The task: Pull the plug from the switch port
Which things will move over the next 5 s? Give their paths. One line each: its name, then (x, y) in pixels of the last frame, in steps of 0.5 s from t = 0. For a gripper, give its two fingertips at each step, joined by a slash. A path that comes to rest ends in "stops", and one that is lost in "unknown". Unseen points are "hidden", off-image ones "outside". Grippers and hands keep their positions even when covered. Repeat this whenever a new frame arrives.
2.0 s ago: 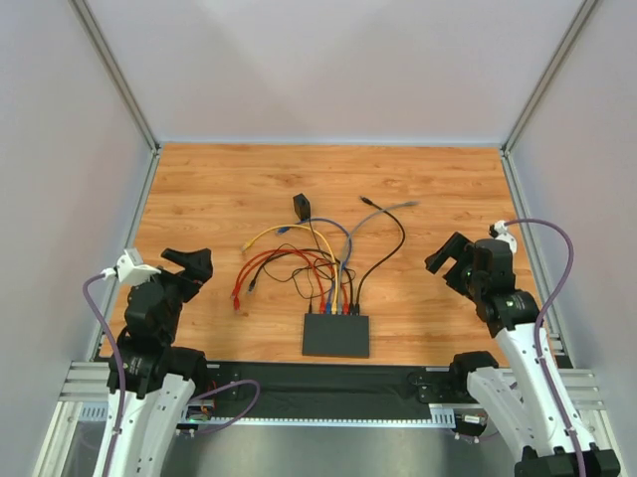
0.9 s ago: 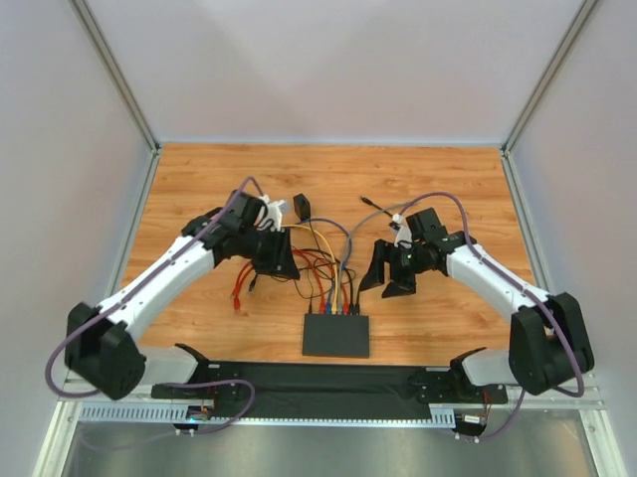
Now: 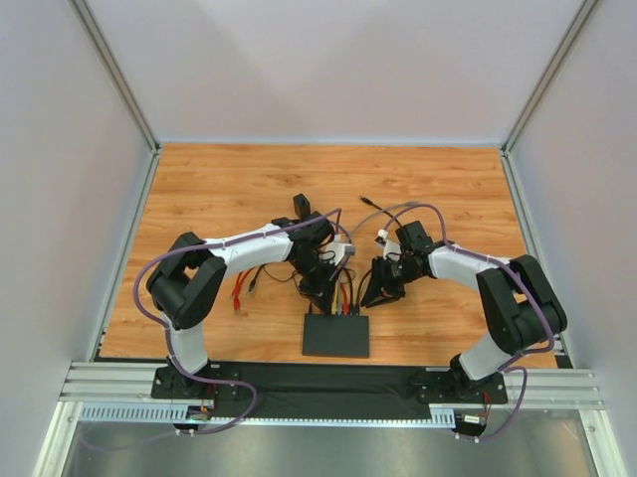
black ethernet cable: (382, 250) (382, 250) (382, 250) (382, 249) (381, 249) (381, 249) (381, 249) (382, 247) (385, 236) (397, 227) (418, 204)
robot's left gripper: (330, 315)/(330, 315) (334, 315)/(334, 315) (332, 318)/(332, 318) (332, 319)/(332, 319) (332, 320)/(332, 320) (333, 321)/(333, 321) (334, 322)/(334, 322) (334, 324)/(334, 324) (332, 326)/(332, 326) (338, 300)/(339, 301) (326, 276)/(328, 277)
robot's right gripper: (361, 304)/(365, 305) (358, 308)/(362, 309) (356, 308)/(360, 310) (357, 311)/(359, 313) (356, 312)/(358, 313) (353, 312)/(357, 314) (354, 312)/(355, 313) (354, 302)/(356, 303) (358, 286)/(359, 287) (392, 281)/(394, 281) (425, 235)/(427, 236)

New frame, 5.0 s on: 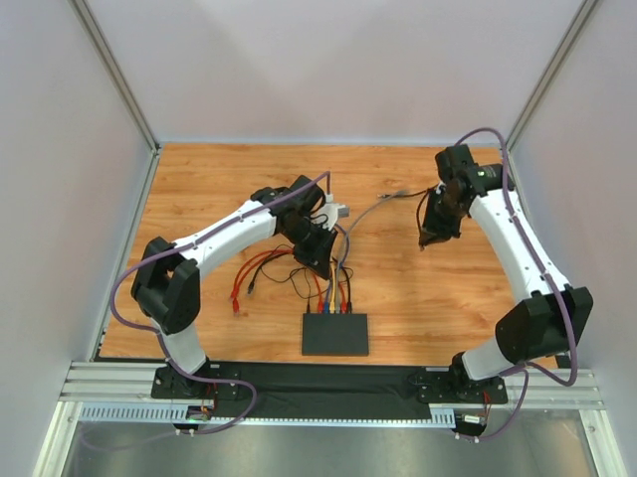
black ethernet cable: (416, 208) (465, 135) (462, 160) (479, 201) (495, 230) stops
robot's left gripper: (326, 277)/(328, 278) (323, 272)/(326, 273) (322, 277)/(324, 278) (323, 277)/(325, 279) (324, 279)/(327, 281) (326, 285)/(328, 286) (323, 300)/(324, 301) (324, 303)/(324, 303) (325, 312)/(326, 312) (328, 319)/(328, 319) (328, 319)/(328, 319)
robot's right gripper: (424, 242)/(426, 242) (450, 171)/(451, 171) (451, 187)/(452, 188) (463, 246)/(464, 247) (460, 274)/(469, 278) (413, 260)/(433, 263) (357, 292)/(366, 294) (350, 297)/(356, 298) (348, 307)/(353, 308) (348, 312)/(353, 313) (349, 313)/(349, 313)

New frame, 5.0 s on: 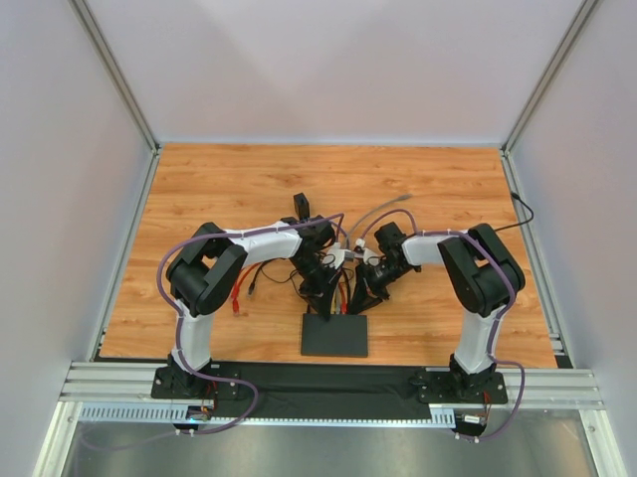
black ethernet cable: (306, 272) (305, 272) (302, 271) (303, 271) (305, 270) (309, 266) (328, 251) (351, 247) (358, 251) stops
robot's left gripper: (328, 319)/(328, 319) (328, 320)/(329, 320) (327, 321)/(328, 321) (328, 320)/(328, 320) (328, 321)/(328, 321) (325, 318)/(326, 319) (319, 262)/(322, 263) (307, 258)/(311, 260) (308, 258)/(311, 259) (305, 265)/(309, 267) (300, 273)/(304, 275)
robot's right gripper: (349, 313)/(349, 313) (350, 309)/(350, 309) (349, 300)/(349, 300) (351, 302)/(351, 302) (352, 294)/(352, 294) (357, 283)/(357, 283) (377, 253)/(377, 253) (423, 257)/(423, 257) (405, 275)/(416, 277) (374, 234)/(388, 233) (369, 231)/(379, 228)

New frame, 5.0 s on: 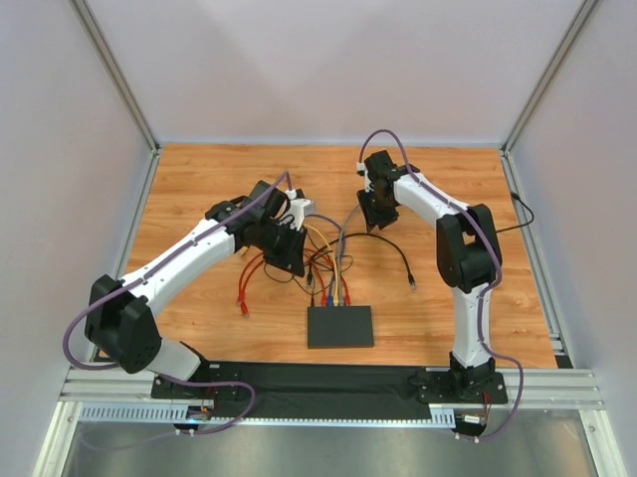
black ethernet cable: (359, 252) (359, 252) (356, 254) (357, 254) (357, 254) (357, 254) (345, 252) (343, 246) (325, 252) (314, 253) (326, 256)
black network switch: (340, 327) (340, 327) (340, 327) (340, 327) (340, 327) (340, 327) (340, 327) (340, 327) (333, 333) (323, 339) (323, 339)
robot's right gripper: (370, 231)/(379, 228) (361, 234)/(370, 231) (362, 232)/(363, 232) (348, 240)/(348, 240) (357, 238)/(362, 237) (366, 239)/(379, 235) (374, 238)/(374, 238) (383, 230)/(383, 230) (363, 234)/(363, 234) (347, 234)/(347, 234) (374, 238)/(374, 238)

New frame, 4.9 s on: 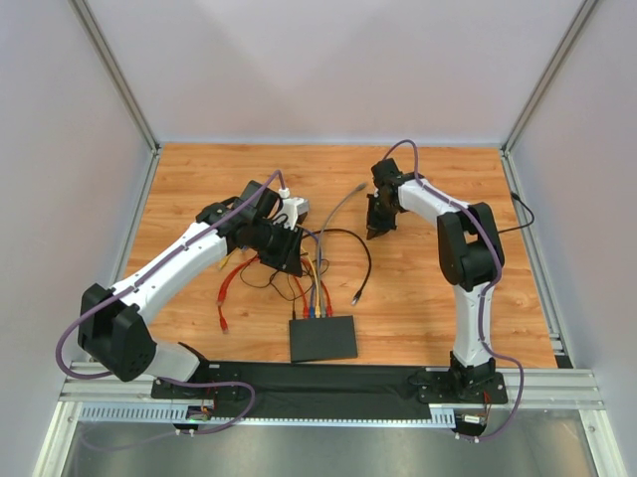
black ethernet cable: (496, 232) (496, 232) (496, 232) (496, 232) (496, 232) (499, 236) (508, 245) stops
black ethernet cable: (326, 256) (326, 256) (326, 256) (329, 255) (331, 254) (331, 254) (331, 254) (330, 252) (341, 235) (338, 230) (345, 220)
robot's right gripper: (370, 237)/(370, 237) (369, 234)/(377, 235) (353, 233)/(364, 232) (362, 236)/(362, 236) (385, 219)/(385, 219) (369, 236)/(381, 236) (371, 243)/(381, 241) (375, 245)/(376, 245) (382, 222)/(382, 222) (377, 226)/(377, 226) (378, 215)/(378, 215)

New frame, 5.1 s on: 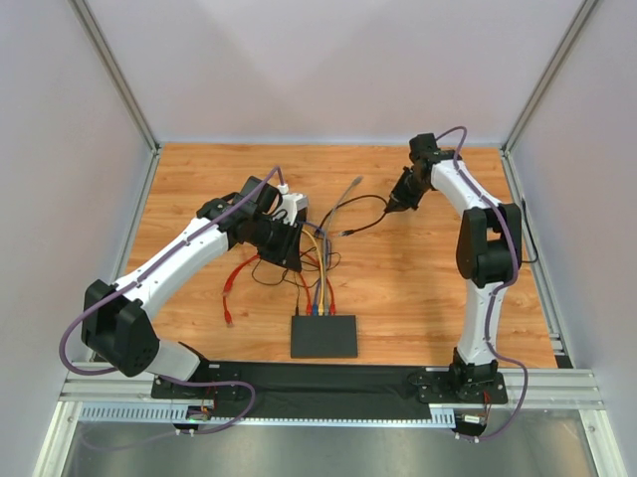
black ethernet cable: (350, 216) (395, 227) (373, 210) (370, 204) (383, 204) (393, 236) stops
robot's left gripper: (293, 267)/(301, 269) (293, 266)/(300, 269) (293, 267)/(301, 270) (294, 268)/(301, 270) (294, 267)/(302, 269) (299, 272)/(305, 274) (309, 288)/(314, 290) (312, 307)/(316, 309) (314, 312)/(317, 313) stops
robot's right gripper: (389, 211)/(389, 211) (435, 234)/(435, 234) (406, 218)/(406, 218) (398, 197)/(398, 197) (429, 187)/(429, 187) (453, 227)/(454, 228) (395, 223)/(416, 226) (344, 287)/(358, 290) (338, 298)/(344, 300) (339, 302)/(344, 304) (339, 307)/(345, 309)

